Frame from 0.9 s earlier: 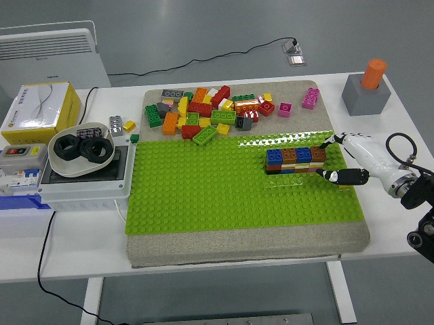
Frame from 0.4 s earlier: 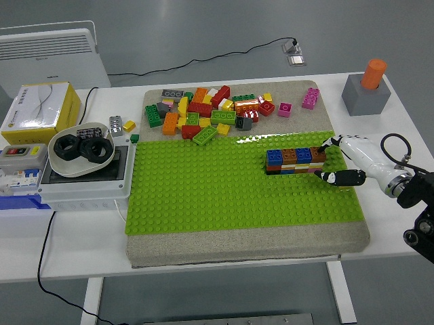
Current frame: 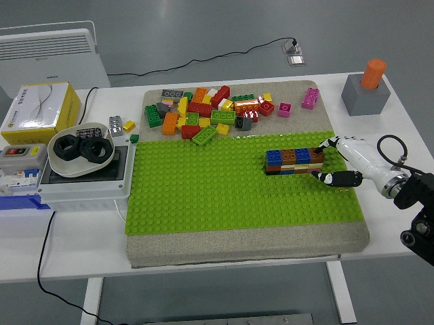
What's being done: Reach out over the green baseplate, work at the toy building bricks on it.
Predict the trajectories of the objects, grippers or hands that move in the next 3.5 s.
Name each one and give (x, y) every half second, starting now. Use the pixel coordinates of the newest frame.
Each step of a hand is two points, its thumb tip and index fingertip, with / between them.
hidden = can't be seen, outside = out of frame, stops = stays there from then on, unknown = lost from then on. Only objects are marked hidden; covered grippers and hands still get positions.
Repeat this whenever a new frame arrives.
white and black robot hand: (312, 173)/(315, 151) (313, 169)/(317, 150) (323, 154)/(328, 135) (354, 170)/(358, 151) (351, 177)/(355, 159) (351, 180)/(353, 162) (353, 183)/(355, 165) (352, 186)/(352, 167)

